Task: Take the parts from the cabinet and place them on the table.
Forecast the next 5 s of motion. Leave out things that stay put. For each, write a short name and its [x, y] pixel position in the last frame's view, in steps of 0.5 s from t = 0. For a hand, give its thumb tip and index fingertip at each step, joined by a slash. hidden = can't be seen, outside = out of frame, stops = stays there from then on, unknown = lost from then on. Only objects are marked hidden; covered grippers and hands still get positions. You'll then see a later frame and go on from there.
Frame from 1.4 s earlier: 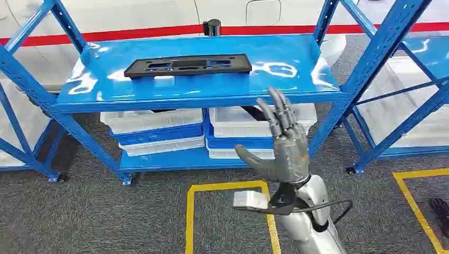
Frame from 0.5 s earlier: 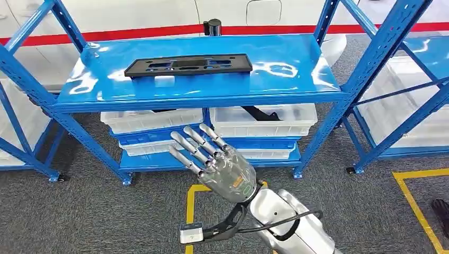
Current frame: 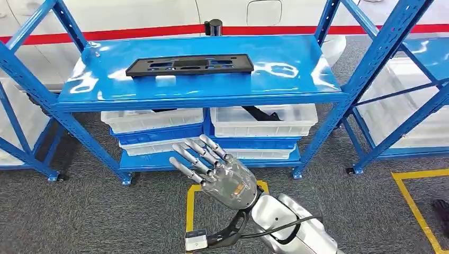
black plastic license plate bracket: [190, 65] [189, 70] [187, 75] [185, 83] [169, 96] [175, 109] [161, 125] [168, 128] stops
right robot hand: [203, 187]/[171, 160] [202, 187]/[169, 161] [200, 188]/[168, 161] [200, 189]/[168, 163] [194, 191]/[160, 164] [182, 192]/[146, 165] [172, 199]/[133, 174] [152, 208]/[114, 186] [143, 211]/[105, 190] [153, 200]/[119, 172] [173, 175]/[152, 146]

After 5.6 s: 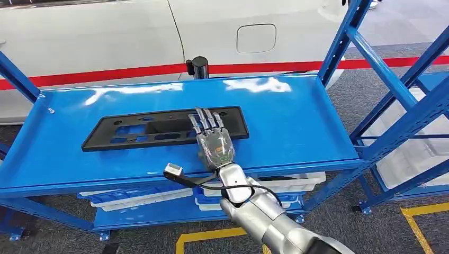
black plastic license plate bracket: [168, 128] [168, 131] [172, 129] [153, 117] [137, 81] [133, 81] [132, 82] [137, 84] [132, 85] [124, 91] [119, 95]
right robot hand: [197, 144]/[190, 116] [200, 144]/[197, 133] [199, 140]/[196, 129] [197, 130]/[193, 118] [208, 104]/[204, 91] [215, 105]/[210, 92] [221, 107]/[215, 94] [224, 111]/[216, 97] [219, 110]/[210, 104] [214, 116]/[204, 112] [209, 119]/[198, 115]

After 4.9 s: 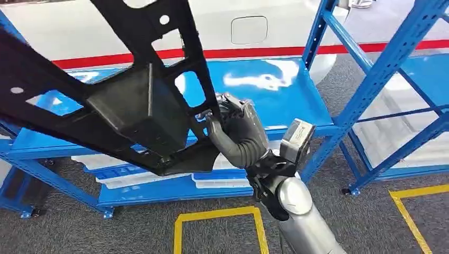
black plastic license plate bracket: [121, 95] [112, 98] [106, 105] [106, 116] [97, 124] [91, 131] [92, 138] [95, 141] [98, 144] [100, 147] [98, 149]
right robot hand: [210, 118]/[199, 114] [203, 122]/[193, 118] [198, 124]/[188, 120] [196, 129]/[185, 125] [187, 134]/[177, 129] [179, 139]/[170, 134] [177, 144]/[168, 139] [178, 146]/[169, 142] [182, 151]/[174, 146] [185, 156]/[177, 150] [184, 159]/[176, 153]

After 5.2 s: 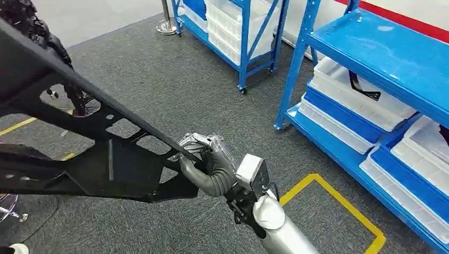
black plastic license plate bracket: [97, 151] [95, 156] [93, 161] [93, 166] [93, 167] [85, 169] [75, 176] [74, 178] [72, 180] [73, 183] [73, 188]
right robot hand: [182, 159]/[175, 154] [183, 161]/[175, 154] [180, 161]/[172, 154] [179, 162]/[171, 155] [179, 162]/[172, 155] [171, 158]/[163, 150] [160, 157]/[151, 148] [158, 159]/[149, 150] [155, 160]/[146, 151] stops
seated person's left hand: outside outside outside outside [69, 1]/[75, 4] [93, 0]/[98, 2] outside outside outside outside [413, 1]/[421, 5]
seated person's right hand: outside outside outside [107, 66]/[115, 70] [147, 56]/[153, 62] [182, 51]/[188, 57] [226, 52]/[231, 58] [264, 55]/[268, 61] [302, 63]/[305, 69] [344, 78]/[346, 84] [395, 100]/[397, 107]

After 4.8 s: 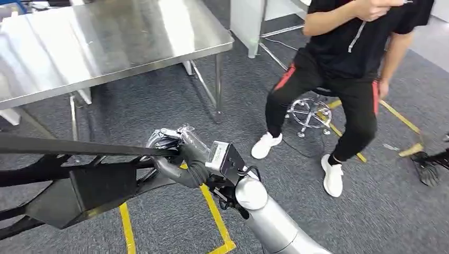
black plastic license plate bracket: [74, 186] [72, 191] [77, 193] [77, 191] [75, 192] [76, 191] [74, 192] [73, 191] [63, 194] [54, 196] [49, 191]
right robot hand: [154, 160]/[147, 151] [151, 160]/[142, 150] [154, 160]/[145, 151] [153, 159]/[145, 149] [153, 160]/[145, 151] [152, 159]/[144, 149] [153, 160]/[144, 150] [150, 158]/[142, 149] [143, 157]/[134, 148] [135, 157]/[127, 147] [133, 157]/[124, 147]
seated person's left hand: [393, 0]/[403, 3] [443, 1]/[448, 8] outside outside outside outside outside outside outside outside outside
seated person's right hand: [380, 93]/[381, 100] [419, 112]/[420, 119] outside outside outside outside outside outside outside outside outside
laptop user's left hand: outside outside outside outside outside outside outside outside outside [198, 11]/[199, 14] [219, 22]/[222, 26]

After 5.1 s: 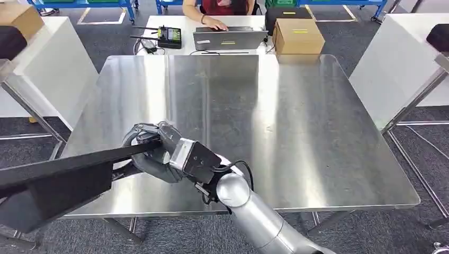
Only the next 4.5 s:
black plastic license plate bracket: [48, 189] [51, 155] [111, 138] [172, 121] [192, 123] [202, 129] [204, 133] stops
right robot hand: [133, 157]/[123, 147] [114, 137]/[106, 124] [159, 131]/[153, 117] [204, 125]/[200, 110] [213, 117]/[216, 95] [213, 108]/[224, 77] [196, 90]/[201, 51] [225, 80]/[210, 17] [301, 101]/[247, 7] [319, 112]/[257, 11]
laptop user's right hand: outside outside outside outside outside [253, 18]/[261, 21] [254, 14]/[263, 18] [256, 16]/[264, 20] [258, 20]/[265, 25] [261, 21]/[269, 27]

